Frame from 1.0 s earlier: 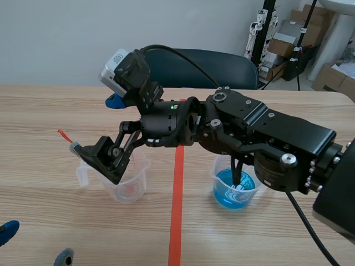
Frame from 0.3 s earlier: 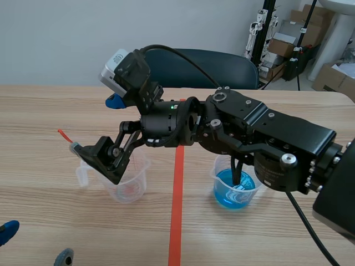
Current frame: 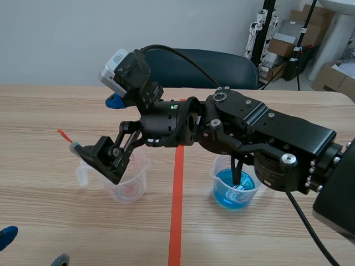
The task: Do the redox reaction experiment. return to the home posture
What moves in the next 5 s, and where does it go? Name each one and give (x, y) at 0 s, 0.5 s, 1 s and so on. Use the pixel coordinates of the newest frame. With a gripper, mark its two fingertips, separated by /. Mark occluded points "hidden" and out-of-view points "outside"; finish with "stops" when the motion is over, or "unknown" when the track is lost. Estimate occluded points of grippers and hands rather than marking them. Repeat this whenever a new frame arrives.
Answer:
red-handled knife: (93, 160) (93, 160) (92, 161) (91, 169) (90, 172) stops
robot's left gripper: (20, 242)/outside outside outside outside/(9, 146) (27, 71)/(48, 124) (64, 96)/(81, 146) (71, 93)/(88, 141) (71, 93)/(88, 140) (66, 99)/(85, 143) stops
robot's right gripper: (77, 144)/(110, 103) (77, 144)/(110, 103) (88, 110)/(122, 70) (168, 59)/(205, 24) (264, 66)/(309, 33) (291, 76)/(348, 29) (278, 80)/(345, 19) (264, 124)/(322, 63) (263, 125)/(321, 64) (263, 125)/(321, 64) (261, 128)/(318, 66)

